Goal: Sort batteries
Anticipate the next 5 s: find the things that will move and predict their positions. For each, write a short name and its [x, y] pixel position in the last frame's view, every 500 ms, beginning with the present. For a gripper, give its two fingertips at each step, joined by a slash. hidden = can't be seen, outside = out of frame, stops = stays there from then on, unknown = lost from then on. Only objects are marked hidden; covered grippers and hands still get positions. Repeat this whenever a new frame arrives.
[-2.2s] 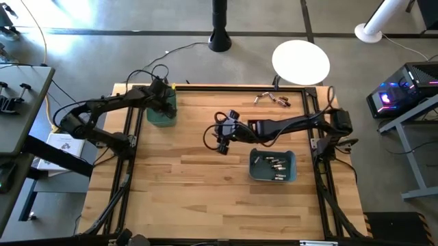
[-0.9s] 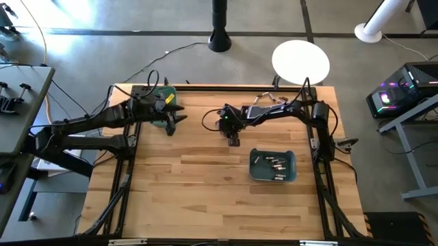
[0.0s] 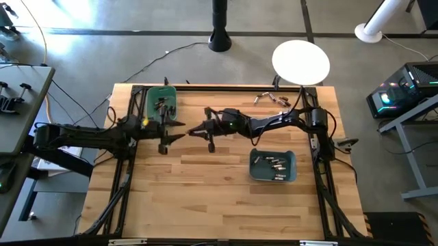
black and copper battery: [187, 132] [185, 133] [185, 133] [186, 133] [186, 133] [191, 128] hidden hidden hidden hidden [163, 109]
robot's left gripper: [185, 125]/[185, 134] [184, 125]/[184, 135] [187, 127]/[187, 135] [189, 128]/[189, 134] [189, 133]/[189, 135] [191, 128]/[191, 130] [177, 106]/[178, 108] [163, 98]/[165, 99] [166, 101]/[167, 102] [162, 94]/[168, 99] [174, 93]/[178, 98]
robot's right gripper: [190, 135]/[189, 134] [186, 133]/[186, 132] [186, 133]/[186, 132] [186, 134]/[186, 133] [186, 134]/[186, 132] [188, 131]/[189, 123] [209, 123]/[212, 116] [209, 131]/[212, 124] [209, 132]/[212, 125] [210, 132]/[213, 125] [229, 122]/[231, 115]

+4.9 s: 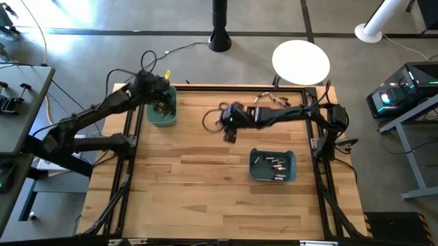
black and copper battery: hidden [225, 124] [225, 124] [225, 124] [225, 124] [225, 124] [225, 124] hidden hidden [212, 132] [188, 141]
robot's left gripper: [170, 89]/[175, 94] [181, 110]/[184, 116] [182, 110]/[185, 116] [182, 110]/[185, 116] [183, 111]/[186, 117] [184, 113]/[187, 119] [185, 112]/[187, 118] [185, 113]/[188, 119] [185, 113]/[188, 119] [185, 113]/[188, 119] [179, 112]/[182, 119]
robot's right gripper: [223, 126]/[225, 119] [228, 121]/[232, 116] [228, 119]/[232, 115] [235, 118]/[239, 114] [244, 128]/[242, 122] [244, 127]/[241, 122] [243, 125]/[238, 122] [241, 126]/[235, 124] [240, 128]/[236, 127] [220, 142]/[220, 141] [189, 141]/[189, 141]

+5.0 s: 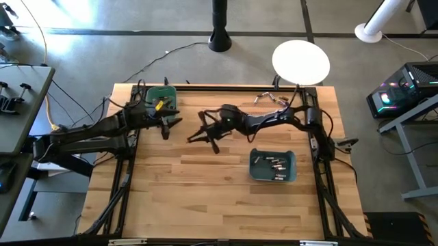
black and copper battery: [188, 141] [188, 158] [189, 176] [190, 184] [192, 177] [195, 171] [196, 166] hidden hidden hidden [165, 113]
robot's left gripper: [179, 112]/[182, 119] [178, 122]/[178, 130] [181, 127]/[181, 135] [177, 164]/[173, 172] [184, 172]/[181, 180] [193, 165]/[192, 173] [199, 162]/[198, 168] [197, 154]/[197, 155] [171, 106]/[172, 107] [164, 105]/[165, 106] [165, 104]/[167, 106]
robot's right gripper: [189, 141]/[189, 141] [187, 124]/[187, 123] [205, 119]/[205, 119] [205, 146]/[205, 146] [207, 157]/[207, 157] [207, 160]/[207, 160] [209, 167]/[209, 167] [209, 164]/[209, 164] stops

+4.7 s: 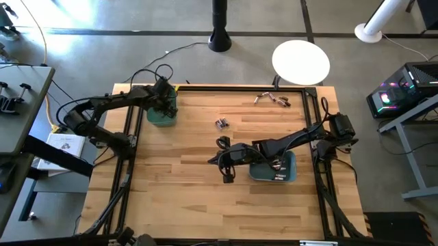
silver and purple battery: [218, 124] [218, 124] [218, 124] [218, 124] [218, 124] [216, 126] [212, 129] [207, 132] [203, 134] [199, 136] [198, 137]
silver and black battery: [221, 124] [221, 124] [221, 124] [221, 124] [221, 124] [220, 125] [217, 128] [215, 130] [213, 132] [210, 134] [207, 137]
silver and black battery: [226, 122] [226, 122] hidden hidden hidden hidden hidden hidden hidden [240, 106] [240, 106]
robot's left gripper: [165, 104]/[167, 105] [165, 103]/[168, 106] [171, 94]/[176, 99] [184, 109]/[187, 115] [188, 113]/[191, 119] stops
robot's right gripper: [208, 162]/[208, 162] [209, 163]/[209, 163] [213, 142]/[213, 142] [222, 123]/[223, 122] [223, 123]/[225, 121] [221, 125]/[224, 122] [224, 124]/[227, 121] [221, 128]/[226, 123] [223, 126]/[228, 119] [213, 132]/[218, 124] [210, 135]/[214, 129]

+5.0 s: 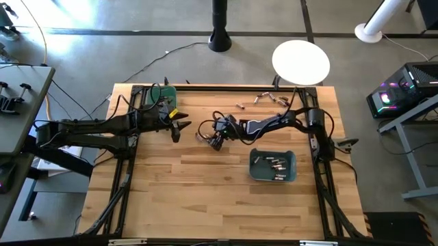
black and copper battery: hidden hidden [216, 134] [219, 128] [206, 139] [201, 143] [201, 143] [201, 144] [202, 145] [202, 146] hidden
robot's left gripper: [188, 116]/[191, 122] [188, 116]/[191, 122] [188, 115]/[191, 121] [193, 121]/[193, 129] [202, 135]/[201, 144] [201, 142]/[198, 152] [202, 139]/[200, 149] [204, 142]/[203, 148] [204, 145]/[203, 147] [204, 148]/[203, 150] [201, 136]/[201, 138]
robot's right gripper: [210, 135]/[214, 129] [210, 138]/[214, 131] [216, 133]/[217, 132] [220, 131]/[221, 130] [205, 141]/[205, 139] [203, 147]/[203, 145] [203, 146]/[203, 144] [203, 145]/[203, 143] [203, 146]/[203, 144] [202, 148]/[202, 144] [211, 139]/[215, 128]

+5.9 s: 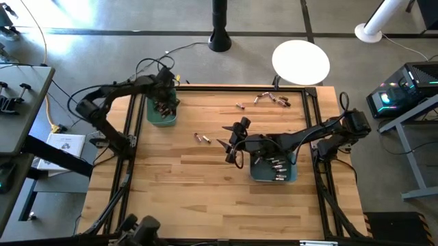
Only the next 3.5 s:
black and copper battery: [287, 103] [287, 103] [287, 103] hidden hidden hidden hidden [264, 137]
robot's left gripper: [167, 98]/[168, 99] [165, 96]/[169, 100] [168, 82]/[174, 87] [187, 103]/[190, 110] [189, 106]/[192, 113] stops
robot's right gripper: [217, 139]/[222, 128] [217, 139]/[223, 127] [251, 118]/[259, 112] [281, 105]/[291, 101] [286, 111]/[293, 104] [283, 110]/[286, 107] [285, 114]/[285, 113] [269, 107]/[270, 107]

